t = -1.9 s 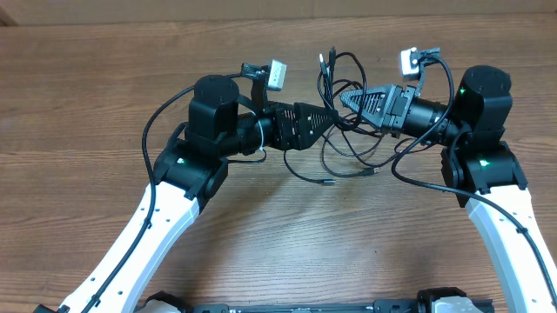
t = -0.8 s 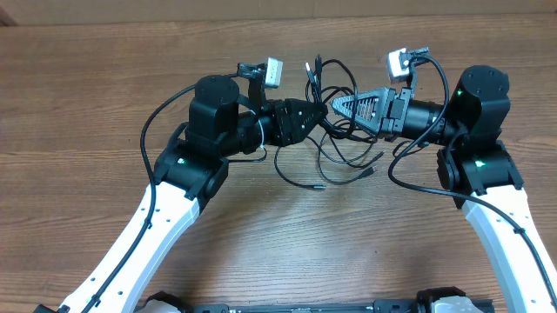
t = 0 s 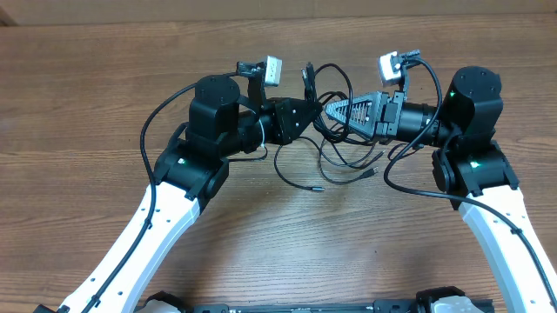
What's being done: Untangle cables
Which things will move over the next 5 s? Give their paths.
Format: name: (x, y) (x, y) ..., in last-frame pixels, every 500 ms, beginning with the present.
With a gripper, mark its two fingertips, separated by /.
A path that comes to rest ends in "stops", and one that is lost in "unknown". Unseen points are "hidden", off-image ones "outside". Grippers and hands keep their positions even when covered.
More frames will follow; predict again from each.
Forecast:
tangled black cables: (331, 133) (328, 136) (320, 138) (313, 142) (310, 145) (310, 147) (310, 147) (310, 147) (312, 147) (315, 148) (320, 147)
robot's left gripper: (318, 108)/(319, 108) (314, 112)/(314, 112) (295, 113)/(295, 112) (279, 121)/(279, 121) (272, 131)/(273, 130) (275, 132)/(275, 132) (278, 134)/(278, 133) (278, 134)/(278, 133) (281, 135)/(281, 135) (281, 139)/(283, 133) (270, 152)/(296, 120)
robot's right gripper: (329, 111)/(329, 111) (332, 117)/(336, 123) (343, 113)/(366, 133) (341, 120)/(362, 146) (331, 125)/(344, 143) (307, 132)/(318, 143) (307, 133)/(315, 140) (309, 132)/(311, 134) (309, 132)/(311, 133) (310, 132)/(310, 132) (318, 126)/(318, 126)

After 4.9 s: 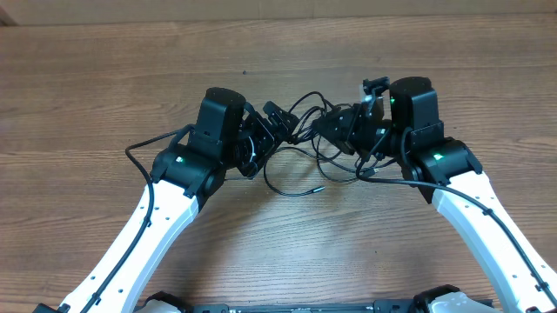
tangled black cables: (319, 148) (326, 144) (330, 142) (331, 140) (327, 136) (326, 136) (326, 136) (327, 134) (328, 133) (328, 134) (315, 131)
robot's left gripper: (271, 152)/(296, 120) (270, 151)/(296, 121) (272, 148)/(294, 125) (272, 132)/(304, 112) (276, 112)/(309, 105) (297, 96)/(333, 93) (295, 94)/(330, 88) (291, 91)/(325, 84) (310, 79)/(310, 79) (309, 83)/(309, 83) (266, 96)/(266, 96)
robot's right gripper: (315, 127)/(315, 127) (333, 119)/(333, 119) (340, 100)/(340, 100) (340, 95)/(340, 95) (337, 82)/(337, 82) (335, 83)/(335, 83) (335, 83)/(335, 83) (334, 82)/(334, 82) (331, 85)/(331, 85) stops

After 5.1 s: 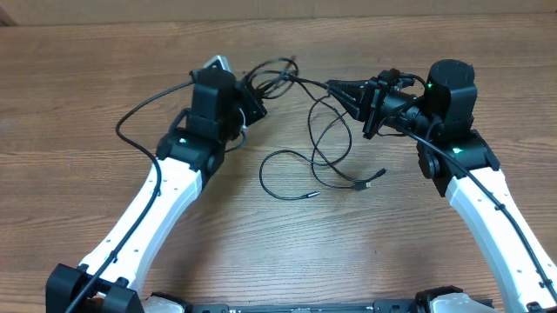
tangled black cables: (312, 130) (313, 130) (317, 134) (320, 140) (321, 143) (322, 145) stops
robot's left gripper: (259, 94)/(259, 94) (267, 96)/(267, 96) (289, 104)/(289, 104) (293, 115)/(293, 115) (302, 121)/(302, 121) (303, 129)/(303, 129) (303, 127)/(303, 128) (304, 127)/(305, 127) (311, 129)/(311, 129) (312, 128)/(312, 128) (315, 123)/(315, 123)
robot's right gripper: (330, 88)/(330, 88) (334, 77)/(335, 94) (335, 100)/(343, 101) (339, 127)/(347, 115) (333, 145)/(342, 118) (324, 143)/(329, 122) (322, 118)/(338, 107) (316, 123)/(328, 119) (316, 120)/(325, 117) (320, 120)/(320, 120) (313, 123)/(326, 118)

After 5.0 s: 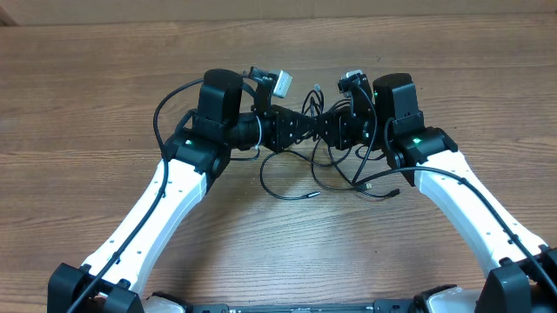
tangled black cables: (324, 147) (300, 167) (297, 165) (295, 162) stops
robot's left gripper: (315, 123)/(315, 123) (327, 128)/(327, 128) (310, 136)/(310, 136) (260, 146)/(267, 144) (234, 162)/(249, 156) (242, 162)/(257, 155) (239, 166)/(254, 159) (238, 177)/(258, 167) (240, 175)/(260, 165) (246, 177)/(261, 169) (241, 183)/(252, 177)
robot's right gripper: (313, 123)/(326, 118) (318, 121)/(318, 121) (308, 133)/(332, 127) (305, 144)/(337, 136) stops

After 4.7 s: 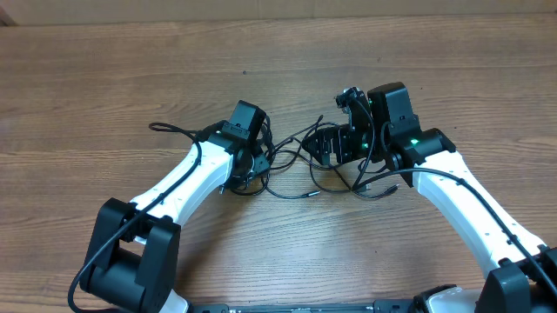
robot's left gripper: (243, 176)/(258, 168) (234, 187)/(253, 175) (242, 175)/(261, 162) (247, 168)/(265, 156) (246, 160)/(264, 147) (249, 162)/(263, 152) (260, 159)/(260, 159) (262, 154)/(262, 154) (252, 128)/(252, 128) (260, 125)/(260, 125) (279, 120)/(279, 120)
robot's right gripper: (306, 145)/(338, 137) (306, 145)/(338, 137) (306, 145)/(338, 137) (306, 145)/(338, 137) (306, 145)/(338, 137) (306, 145)/(338, 137) (306, 145)/(338, 137) (307, 147)/(339, 139) (305, 146)/(337, 139) (292, 145)/(317, 139) (294, 140)/(318, 142)

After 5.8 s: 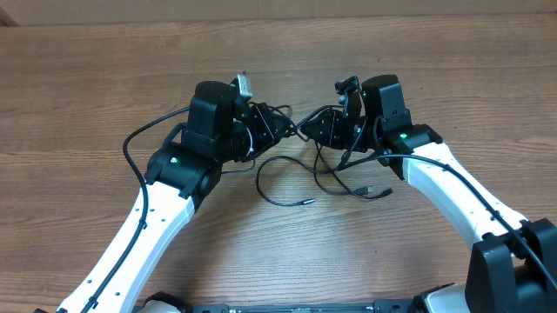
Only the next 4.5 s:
tangled black cables: (305, 156) (301, 159) (297, 162) (296, 162) (295, 163) (294, 165) (292, 167) (292, 171) (300, 170) (314, 164)
robot's left gripper: (289, 122)/(289, 122) (285, 128)/(285, 128) (243, 160)/(257, 150) (246, 158)/(262, 146) (253, 160)/(253, 160) (257, 144)/(258, 144) (259, 133)/(259, 133) (256, 134)/(256, 134) (274, 141)/(274, 141) (281, 147)/(281, 147)
robot's right gripper: (305, 129)/(306, 130) (301, 130)/(314, 134) (296, 128)/(319, 135) (296, 128)/(319, 135) (296, 128)/(319, 135) (292, 134)/(315, 142) (283, 129)/(303, 141) (267, 139)/(284, 162) (279, 141)/(282, 147) (327, 134)/(327, 134)

